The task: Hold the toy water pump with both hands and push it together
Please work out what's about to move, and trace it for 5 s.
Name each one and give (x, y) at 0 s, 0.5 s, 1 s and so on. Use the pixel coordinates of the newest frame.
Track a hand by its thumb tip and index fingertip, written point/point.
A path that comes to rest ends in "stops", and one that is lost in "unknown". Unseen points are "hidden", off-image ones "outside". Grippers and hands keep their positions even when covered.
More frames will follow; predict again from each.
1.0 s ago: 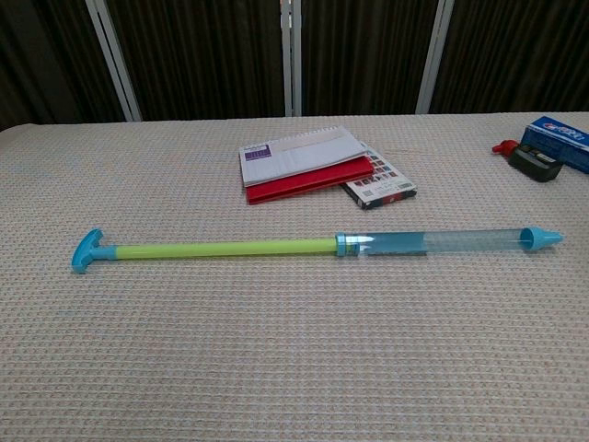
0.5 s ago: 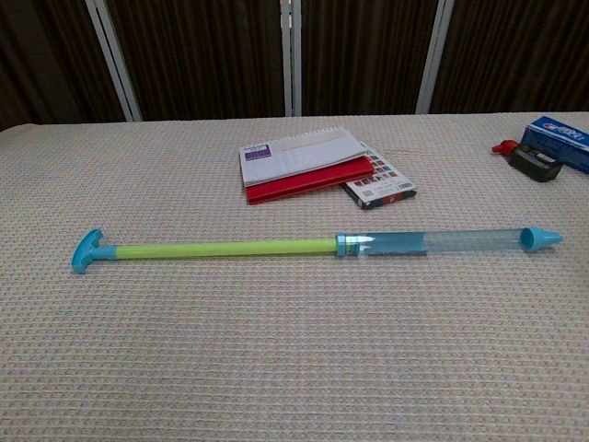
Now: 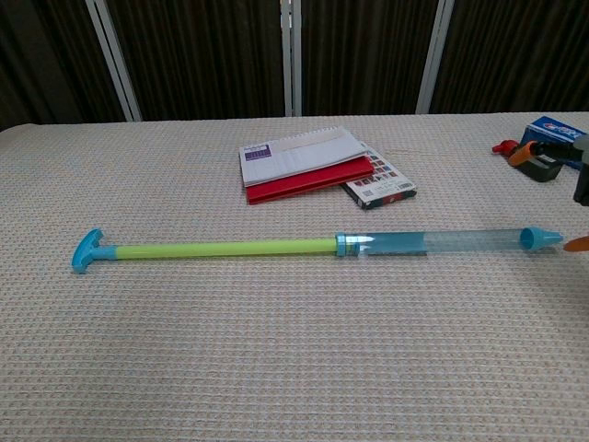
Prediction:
green and blue toy water pump: (318, 245) (318, 245) (318, 245) (318, 246) (315, 246) (310, 246) (308, 246) (306, 240) (302, 227) stops
left robot hand: outside outside outside outside (50, 247)/(71, 215) (88, 251)/(104, 228) (99, 256)/(111, 238) (107, 251)/(113, 237) (127, 236)/(131, 223) (157, 232)/(161, 218) (184, 234)/(187, 219)
right robot hand: (565, 247)/(510, 163) (514, 250)/(489, 213) (505, 251)/(491, 230) (502, 255)/(492, 237) (500, 250)/(491, 232) (495, 250)/(486, 231) (492, 248)/(484, 229) (486, 243)/(478, 225) (467, 237)/(458, 218) (435, 234)/(428, 214) (408, 238)/(400, 217)

